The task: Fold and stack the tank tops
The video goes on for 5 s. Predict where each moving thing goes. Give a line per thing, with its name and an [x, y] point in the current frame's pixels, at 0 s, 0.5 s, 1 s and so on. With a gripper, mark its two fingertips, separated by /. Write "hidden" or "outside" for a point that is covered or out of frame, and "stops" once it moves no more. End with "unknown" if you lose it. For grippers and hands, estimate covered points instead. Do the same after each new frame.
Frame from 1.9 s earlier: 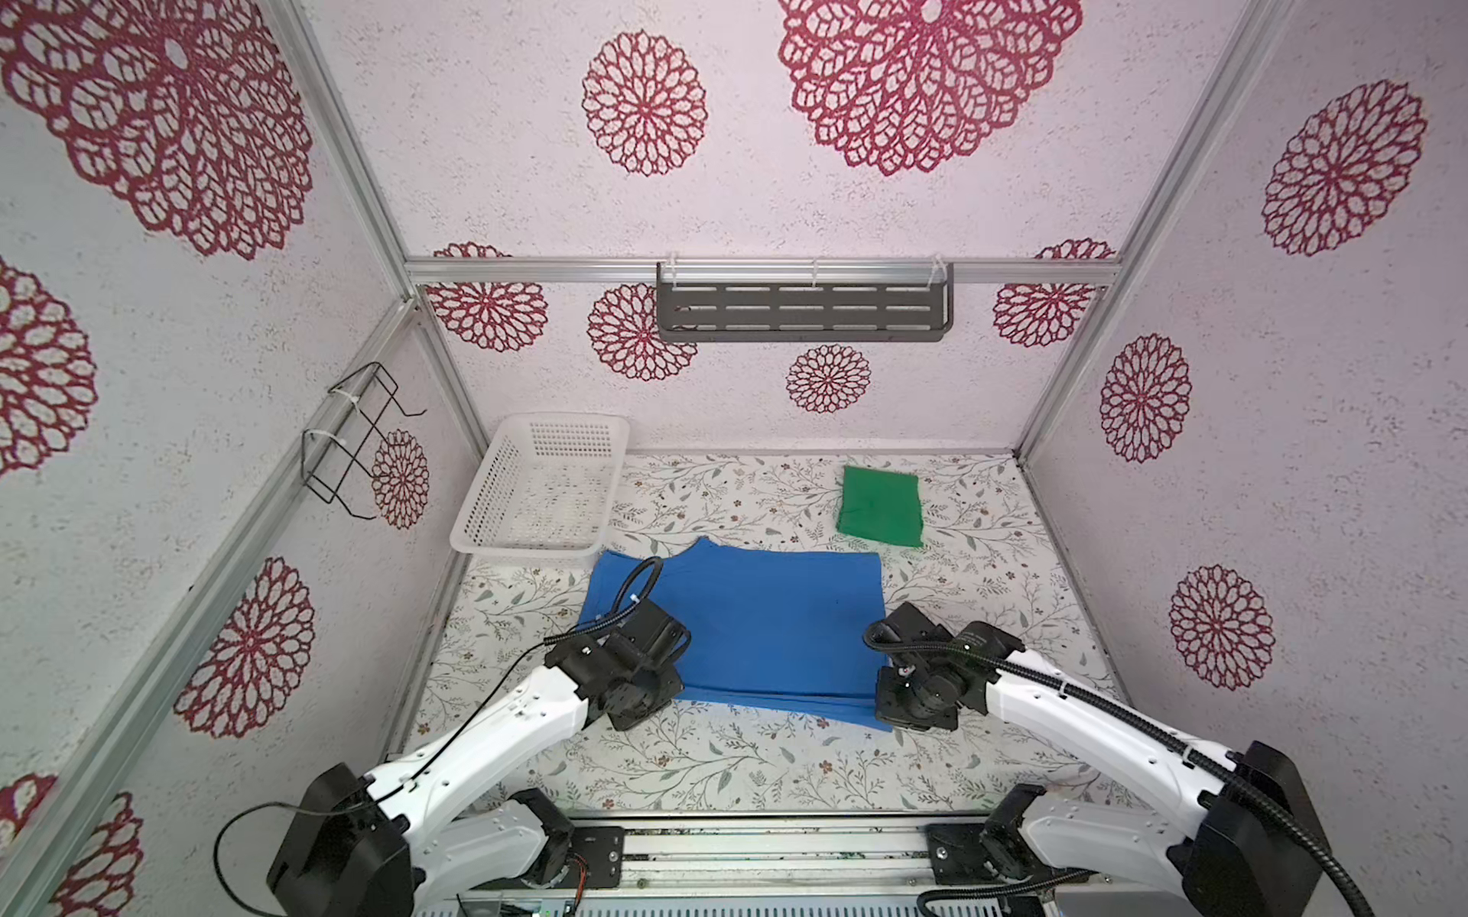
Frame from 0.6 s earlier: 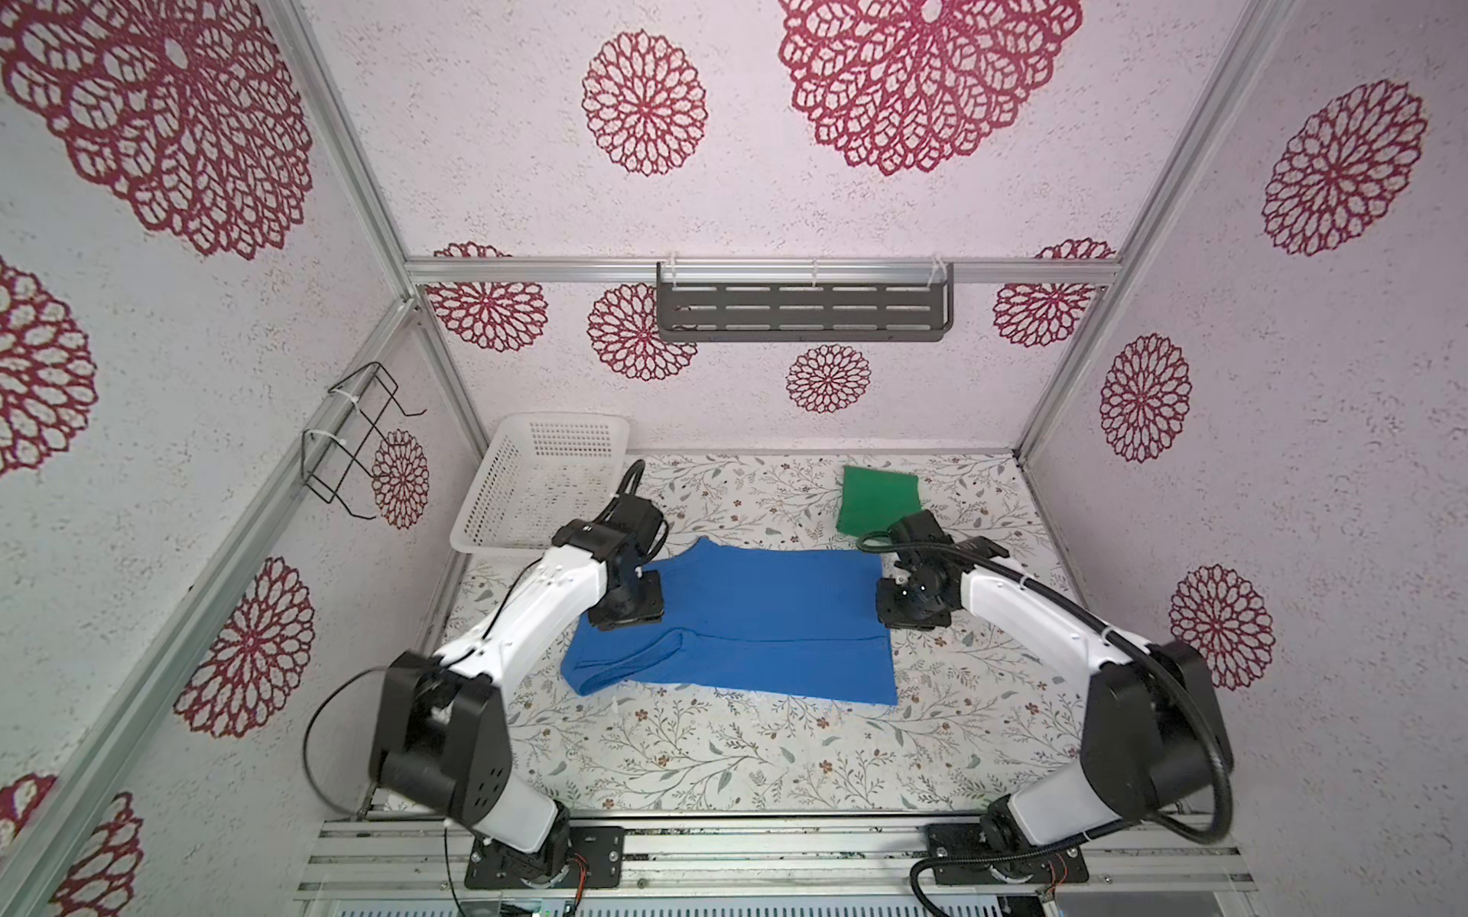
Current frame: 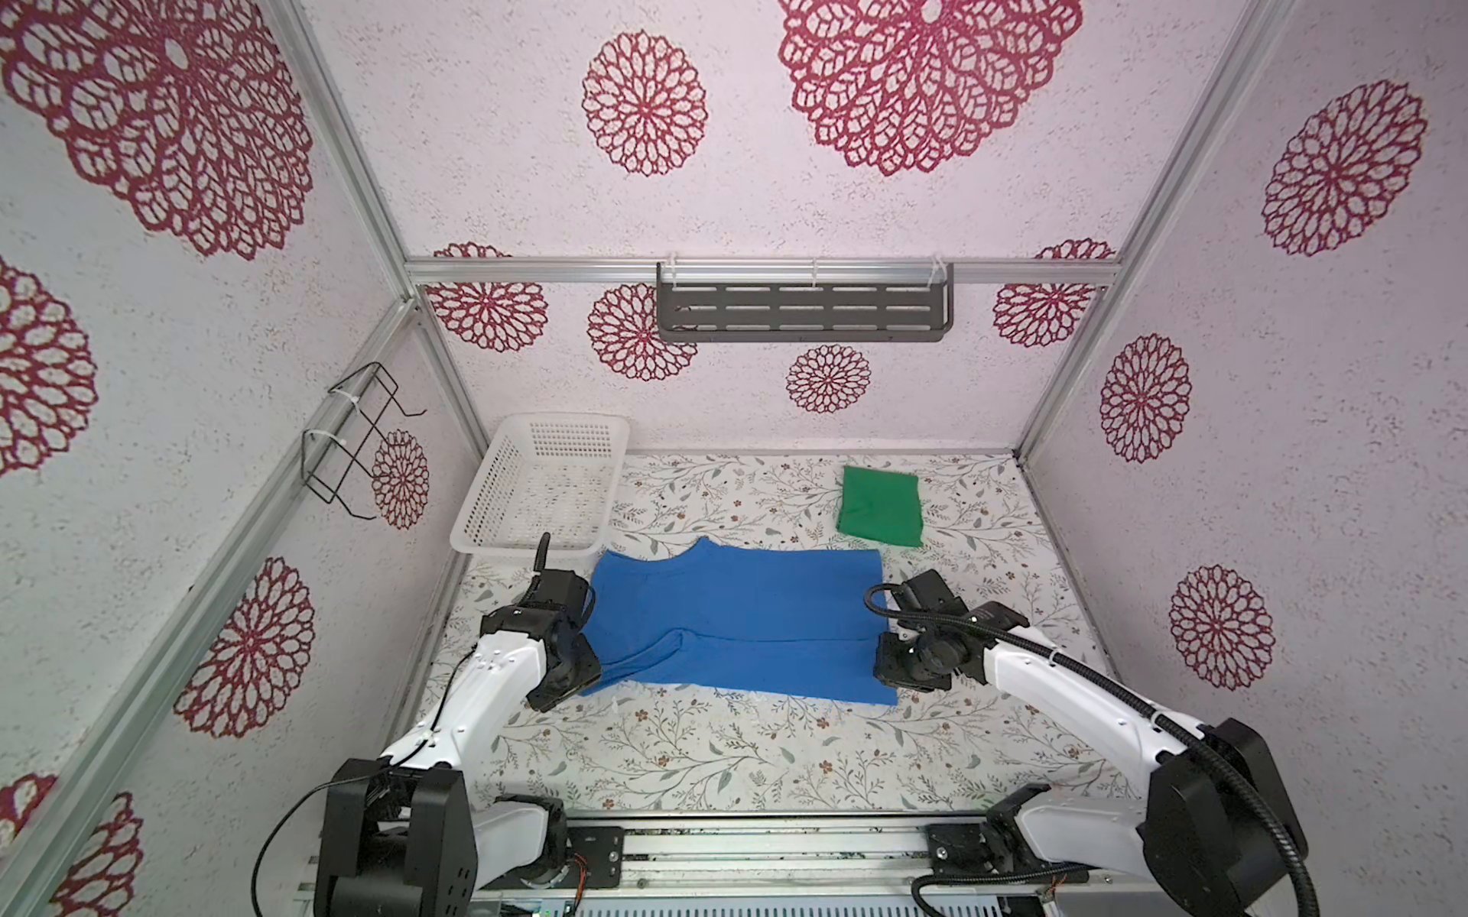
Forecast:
robot's left gripper: [557, 695]/[584, 679] [576, 687]/[589, 679] [583, 658]/[585, 657] [571, 639]/[578, 635] [542, 625]/[570, 606] [576, 649]/[593, 636] [590, 643]/[605, 631] [572, 684]/[588, 669] [563, 664]/[585, 645] [600, 659]/[608, 652] [591, 644]/[592, 643]
robot's right gripper: [875, 672]/[892, 675] [876, 671]/[893, 675] [877, 670]/[894, 674] [880, 673]/[898, 677] [883, 672]/[901, 676] [872, 673]/[890, 677] [850, 683]/[862, 685] [889, 708]/[901, 713] [891, 680]/[907, 684] [875, 674]/[890, 678] [875, 680]/[890, 684]

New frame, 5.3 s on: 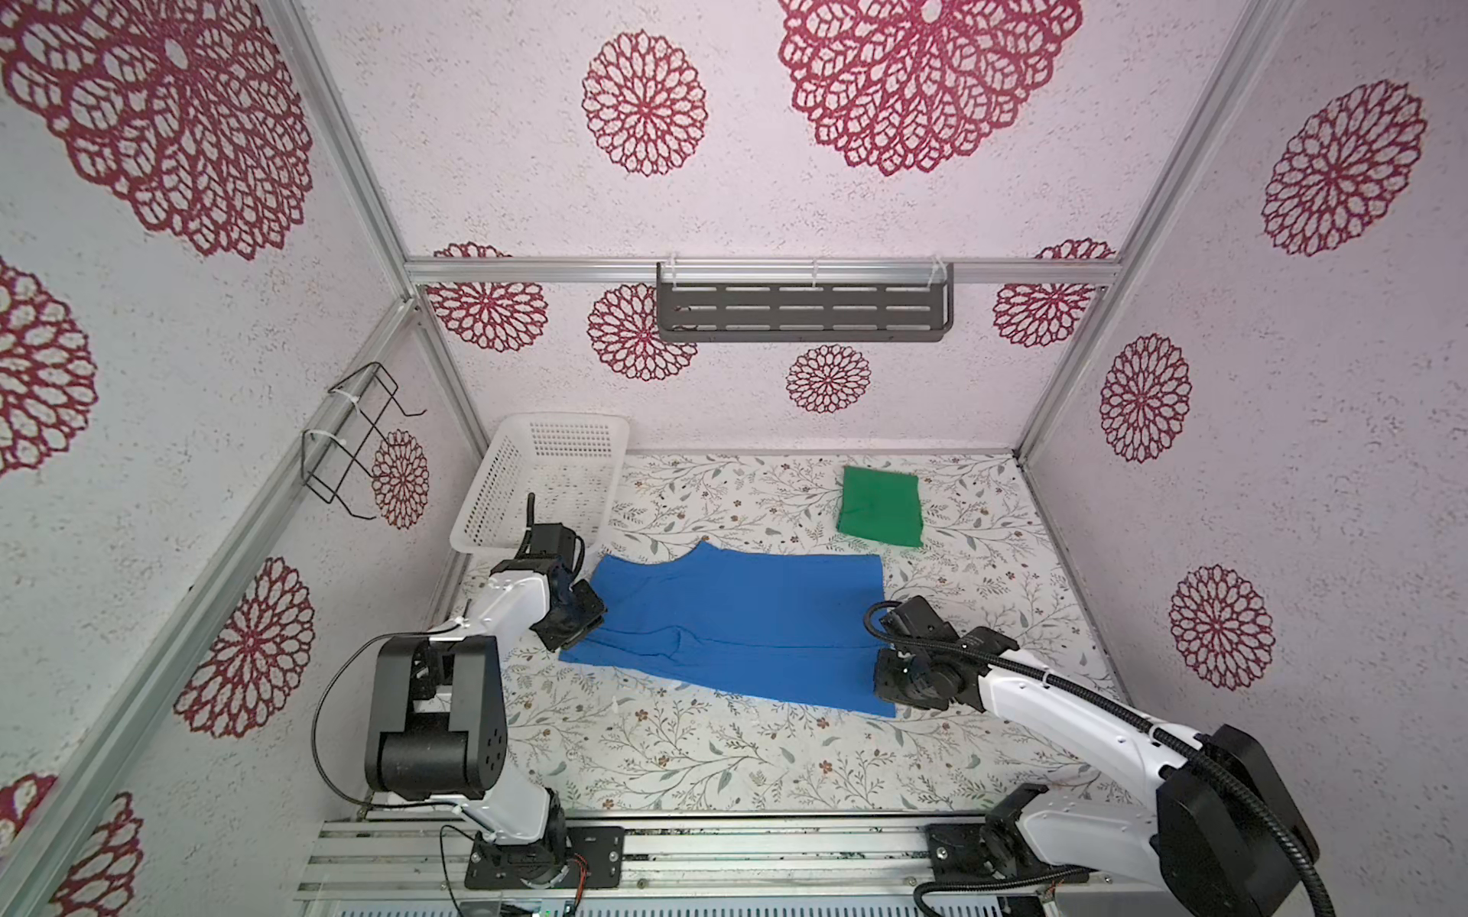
blue tank top: [741, 626] [741, 626] [741, 628] [751, 648] [757, 658] stops
robot's left gripper: [580, 635]/[594, 624] [576, 644]/[591, 632] [589, 662]/[604, 650] [596, 737]/[615, 717] [604, 619]/[635, 602] [677, 550]/[702, 544] [705, 570]/[730, 566] [711, 576]/[722, 574] [717, 571]/[718, 571] [713, 568]/[715, 568] [708, 583]/[710, 584]
robot's right gripper: [879, 684]/[896, 688] [841, 671]/[857, 674] [851, 687]/[866, 691] [892, 715]/[908, 721] [901, 632]/[926, 637] [901, 583]/[922, 586] [898, 586]/[918, 588] [886, 572]/[905, 575] [888, 576]/[890, 576] [895, 575]/[896, 575] [907, 594]/[908, 594]

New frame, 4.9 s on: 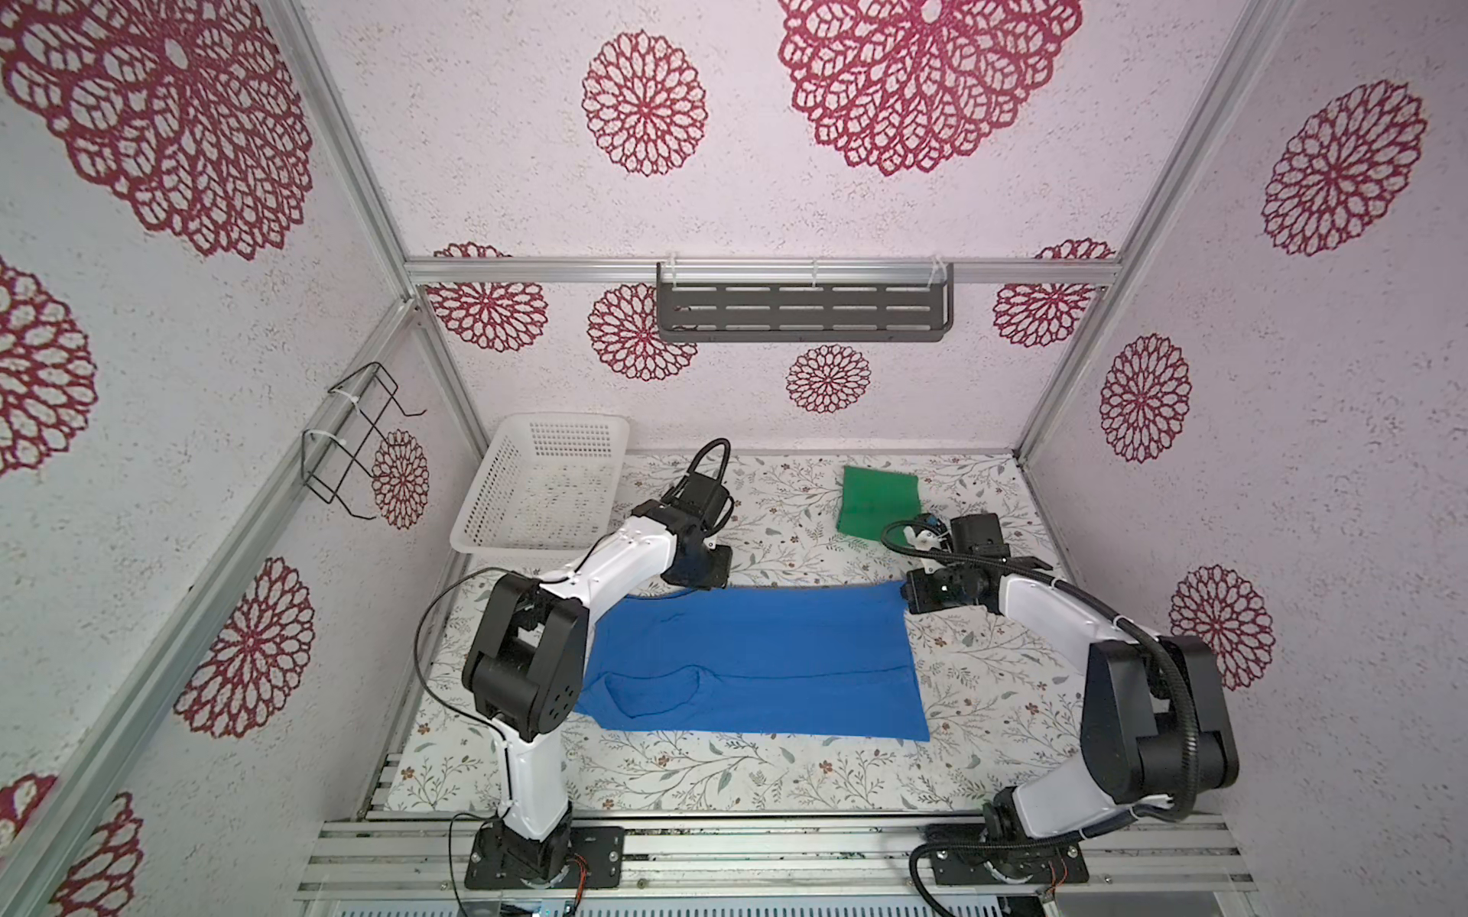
robot's left gripper: [710, 578]/[712, 578] [705, 633]/[707, 633] [673, 650]/[702, 644] [603, 609]/[630, 598] [615, 605]/[633, 599] [617, 607]/[631, 603] [608, 627]/[609, 626] [577, 657]/[593, 649] [558, 627]/[591, 609] [673, 631]/[702, 622] [694, 684]/[721, 676]
robot's right gripper: [904, 591]/[906, 591] [916, 620]/[918, 620] [914, 623]/[937, 620] [849, 636]/[868, 639] [790, 647]/[809, 647] [731, 637]/[748, 636] [700, 663]/[703, 663] [686, 677]/[691, 676] [753, 626]/[760, 625] [896, 630]/[898, 631] [880, 629]/[882, 629]

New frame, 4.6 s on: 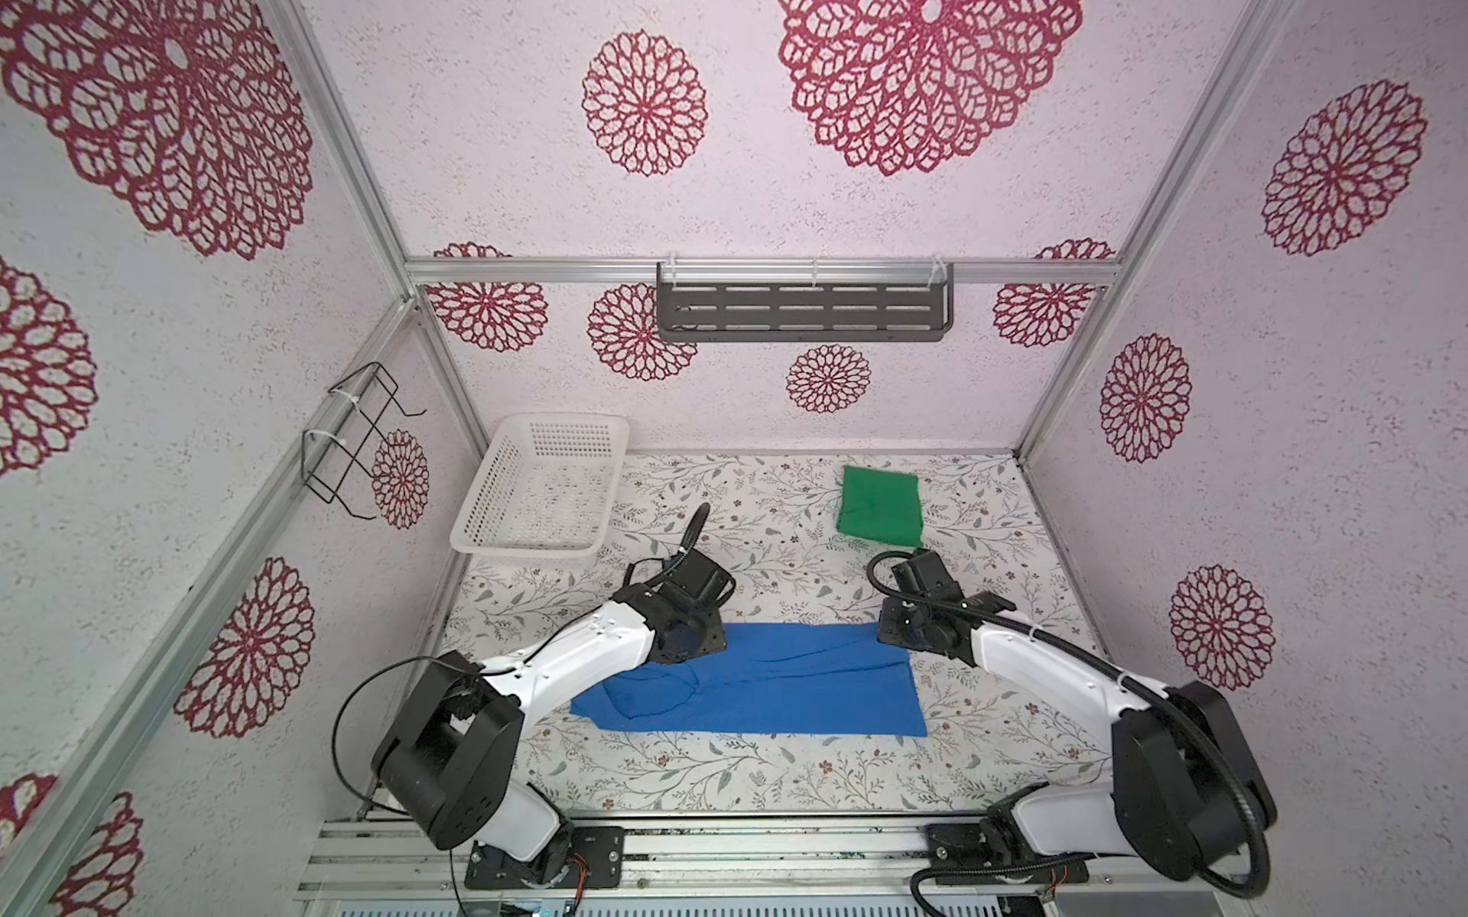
blue tank top: [752, 679] [752, 679] [752, 679] [752, 679] [762, 677] [774, 676] [787, 674] [791, 672] [773, 657] [762, 649] [762, 649]
robot's left gripper: [689, 642]/[717, 634] [695, 683]/[721, 675] [694, 682]/[720, 675] [685, 667]/[712, 660] [666, 668]/[690, 660] [717, 597]/[741, 593] [712, 545]/[744, 546] [678, 593]/[703, 589] [710, 556]/[733, 550] [725, 538]/[753, 535] [692, 550]/[725, 546]
robot's right gripper: [893, 626]/[895, 627] [882, 639]/[884, 640] [927, 684]/[929, 685] [882, 643]/[884, 644] [871, 661]/[873, 661] [862, 705]/[864, 705] [847, 671]/[870, 674] [832, 695]/[844, 694] [793, 710]/[807, 712] [749, 674]/[772, 679] [789, 721]/[811, 723]

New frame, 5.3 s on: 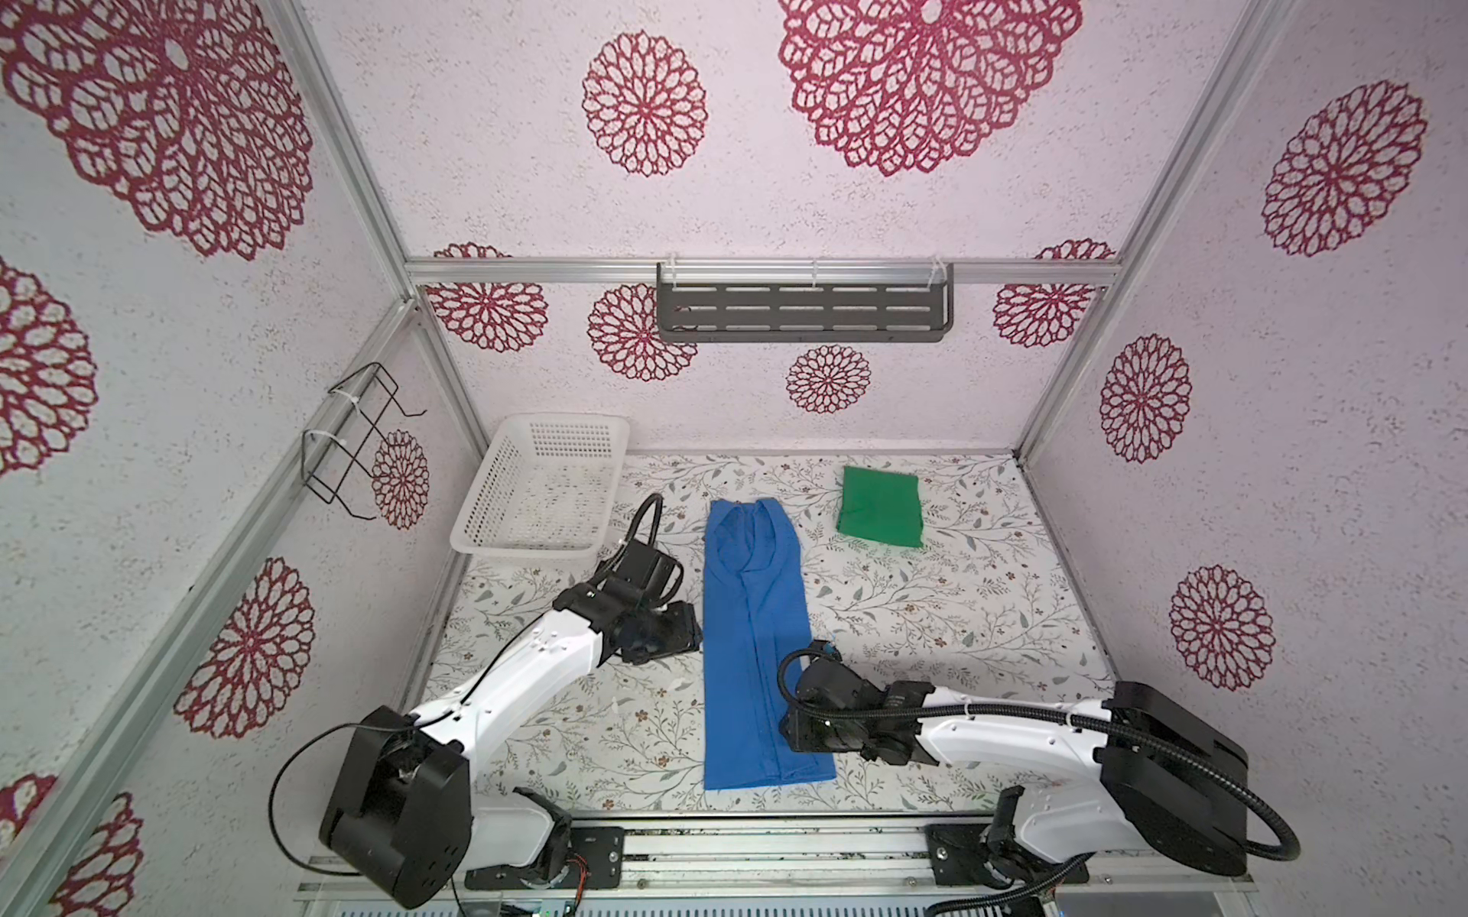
blue tank top: [762, 649] [762, 649] [762, 649] [762, 649] [762, 649] [762, 649] [762, 649] [761, 644] [758, 622] [756, 603] [755, 591]
robot's left gripper: [669, 643]/[702, 635] [650, 666]/[682, 652] [662, 682]/[694, 668] [679, 744]/[711, 732] [679, 780]/[711, 762] [690, 802]/[716, 784] [706, 794]/[720, 784] [700, 789]/[702, 788] [704, 740]/[705, 739] [694, 673]/[695, 672] [697, 608]/[698, 607]
robot's right gripper: [781, 727]/[804, 728] [716, 734]/[735, 731] [753, 734]/[770, 731] [762, 765]/[775, 763] [828, 740]/[849, 744] [835, 768]/[855, 775] [828, 770]/[846, 777] [828, 772]/[830, 773] [817, 725]/[818, 725] [807, 652]/[809, 652] [805, 593]/[807, 593]

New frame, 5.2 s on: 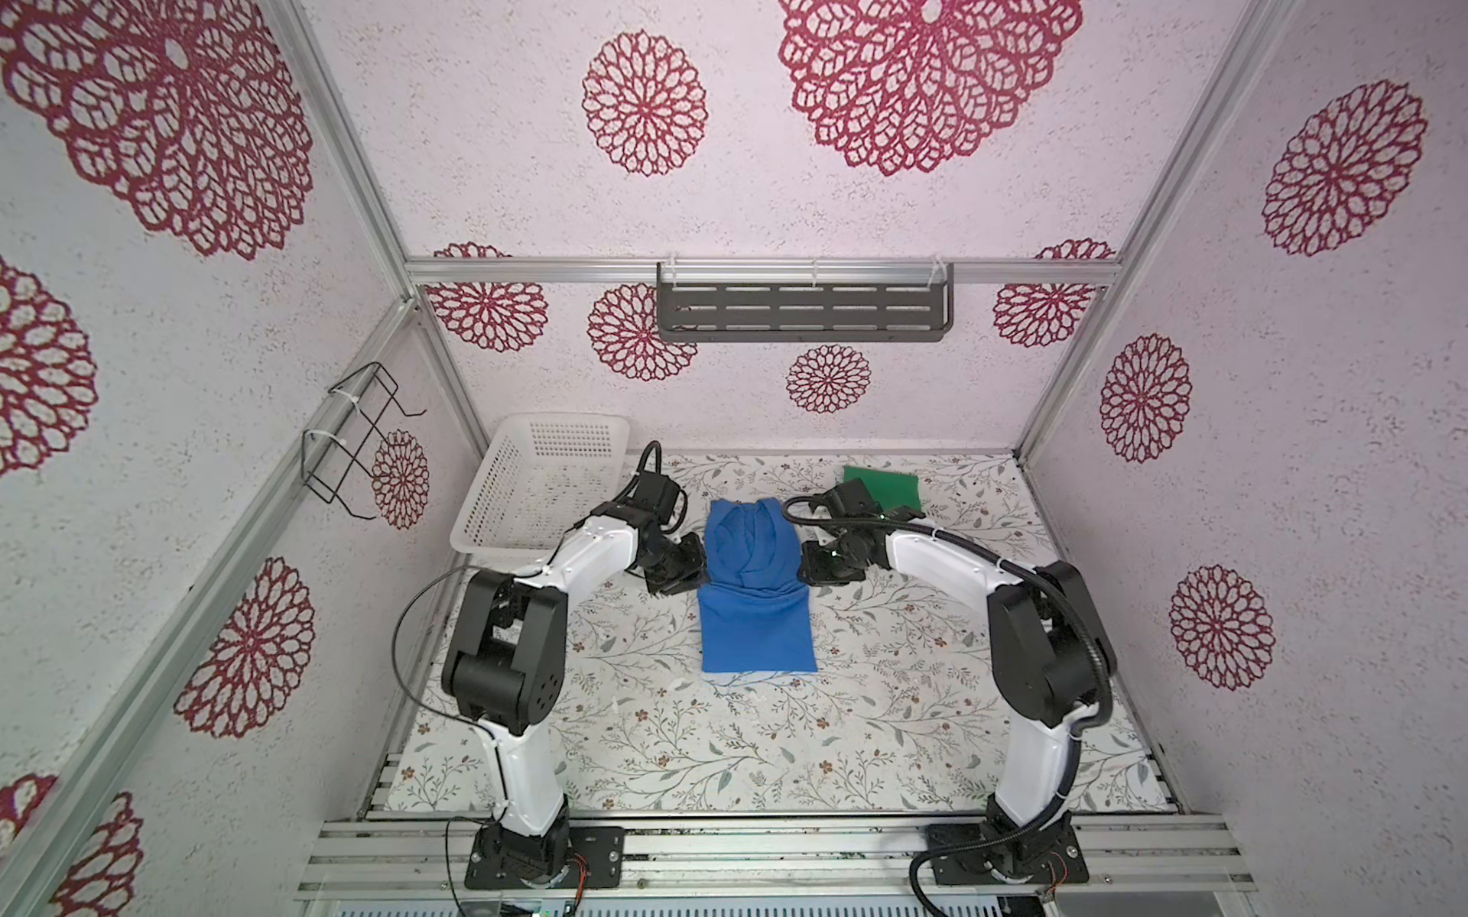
blue tank top: [755, 587] [756, 594] [760, 604] [764, 618] [768, 637] [768, 637] [768, 637] [768, 637] [768, 634] stops
robot's left gripper: [699, 582]/[709, 578] [679, 579]/[699, 568] [731, 649]/[747, 642] [716, 726]/[734, 718] [693, 634]/[713, 624] [701, 625]/[721, 616] [705, 637]/[722, 628] [719, 627]/[720, 627] [727, 586]/[728, 585] [722, 597]/[736, 590] [719, 622]/[739, 614]
robot's right gripper: [799, 575]/[811, 575] [800, 568]/[820, 568] [791, 657]/[806, 657] [795, 731]/[812, 730] [842, 664]/[860, 670] [825, 654]/[840, 660] [819, 652]/[828, 656] [820, 650]/[822, 651] [824, 623]/[825, 624] [831, 630]/[844, 635] [803, 638]/[813, 640]

